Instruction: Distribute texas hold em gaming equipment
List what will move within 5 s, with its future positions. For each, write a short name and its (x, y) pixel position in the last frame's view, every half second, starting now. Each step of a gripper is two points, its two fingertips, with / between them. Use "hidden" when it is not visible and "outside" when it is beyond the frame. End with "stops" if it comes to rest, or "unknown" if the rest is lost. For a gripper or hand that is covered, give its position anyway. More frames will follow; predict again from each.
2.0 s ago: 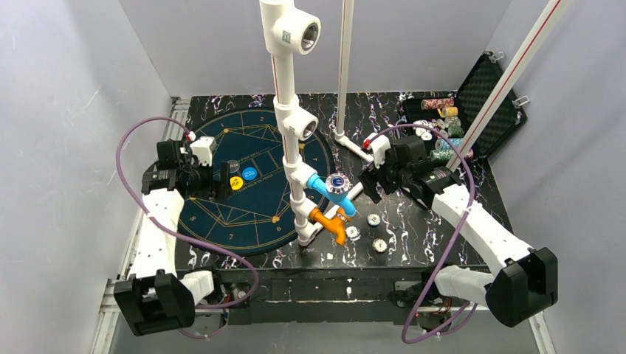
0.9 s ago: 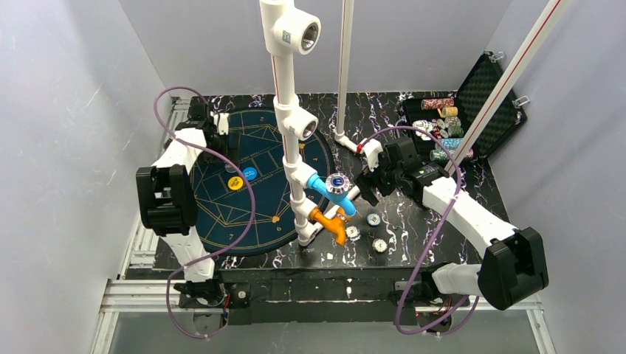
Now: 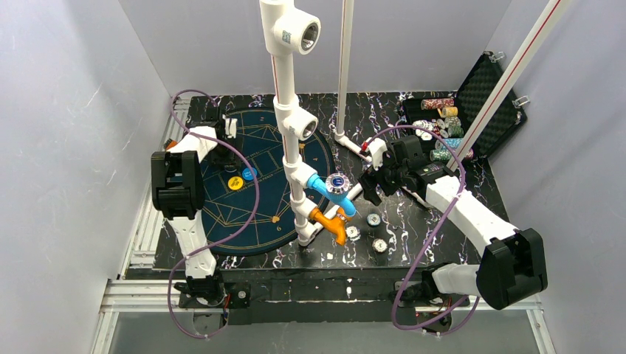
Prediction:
left gripper: (238, 165)/(225, 168) (240, 163)/(228, 166) (253, 161)/(241, 165) (285, 164)/(273, 168) (294, 167)/(283, 171) (282, 168)/(268, 172) (266, 167)/(252, 173) (254, 168)/(241, 176) (256, 172)/(244, 178) (254, 171)/(241, 175) (246, 165)/(234, 170)

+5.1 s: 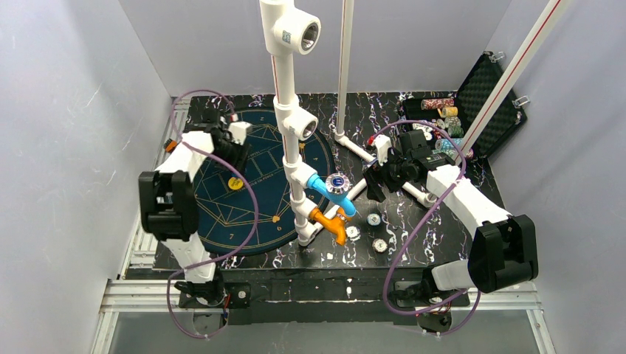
yellow blind button: (236, 183) (236, 183) (236, 183) (236, 183) (236, 183) (236, 183) (236, 183) (234, 183) (229, 162) (224, 140) (220, 134)
left gripper: (245, 164)/(233, 169) (214, 188)/(201, 192) (213, 205)/(199, 206) (211, 208)/(195, 208) (218, 201)/(201, 201) (238, 177)/(224, 180) (242, 181)/(226, 183) (242, 182)/(226, 183) (236, 161)/(222, 162) (231, 138)/(217, 140) (227, 131)/(213, 133)
right gripper: (368, 181)/(381, 201) (369, 185)/(382, 203) (367, 192)/(382, 209) stops

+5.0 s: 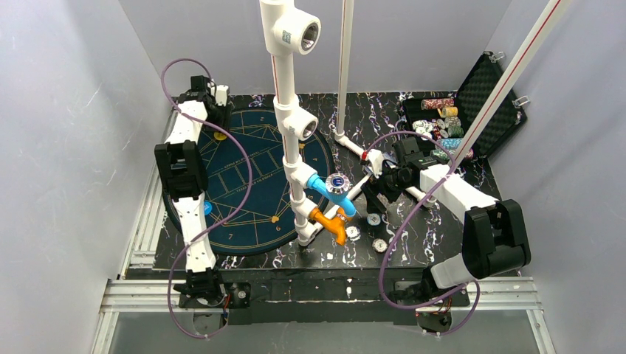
left gripper: (227, 131)/(213, 133) (235, 133)/(217, 134) (236, 126)/(226, 140) (236, 119)/(235, 147) (236, 121)/(237, 152) (236, 121)/(237, 152) (235, 122)/(237, 153) (235, 123)/(237, 155) (236, 125)/(238, 156) (231, 122)/(238, 152) (225, 121)/(234, 150)
right gripper: (367, 195)/(381, 212) (367, 196)/(381, 214) (365, 202)/(385, 220) (364, 208)/(388, 227) (360, 215)/(383, 231) (361, 217)/(381, 229) (366, 218)/(379, 225) (363, 208)/(377, 215) (342, 170)/(355, 177) (306, 161)/(318, 166) (274, 166)/(286, 171)

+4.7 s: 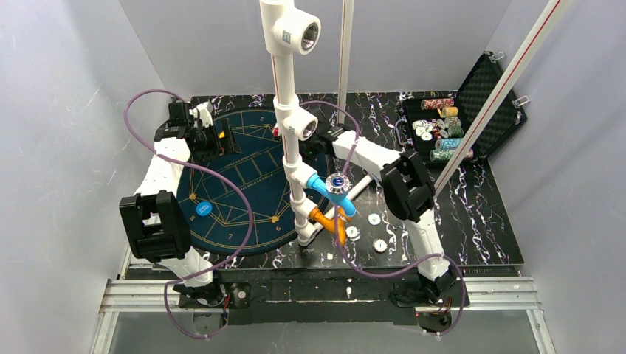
right gripper: (292, 157)/(304, 162) (263, 171)/(275, 176) (259, 171)/(275, 181) (278, 156)/(294, 165) (315, 163)/(332, 172) (357, 198)/(378, 211) (360, 212)/(380, 221) (364, 218)/(379, 225) (363, 213)/(377, 218) stops

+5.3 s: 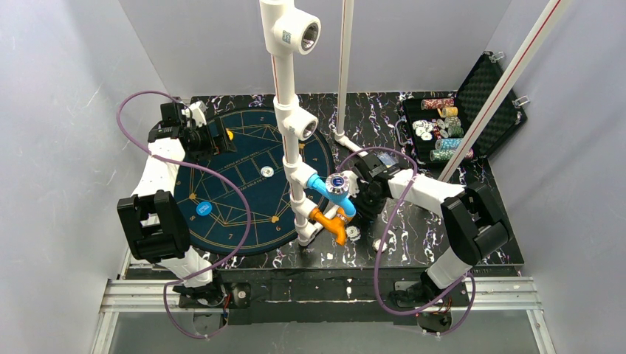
left gripper: (222, 120)/(232, 150) (222, 120)/(232, 150) (222, 120)/(232, 150) (222, 120)/(232, 150) (235, 132)/(239, 155) (255, 150)/(250, 164) (275, 168)/(261, 173) (274, 169)/(260, 171) (273, 169)/(260, 171) (267, 172)/(255, 174) (245, 193)/(232, 194)
right gripper: (359, 213)/(373, 219) (353, 196)/(366, 201) (333, 187)/(346, 192) (312, 178)/(325, 183) (315, 175)/(328, 181) (323, 173)/(338, 181) (331, 170)/(348, 180) (334, 169)/(351, 178) stops

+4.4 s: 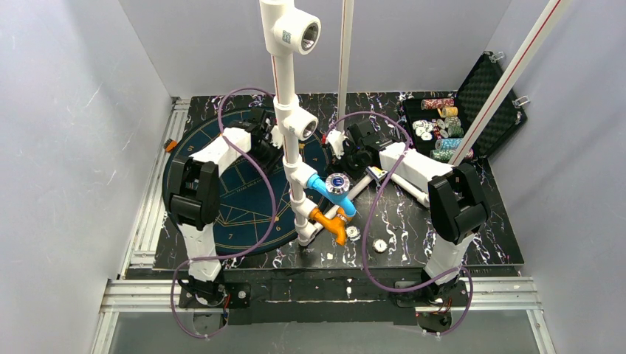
left gripper: (273, 167)/(260, 169) (251, 188)/(238, 189) (229, 208)/(215, 209) (212, 222)/(197, 222) (220, 193)/(205, 196) (244, 179)/(229, 182) (272, 168)/(257, 171) (271, 170)/(257, 171) (270, 169)/(257, 170) (247, 151)/(235, 152) (220, 129)/(207, 131)

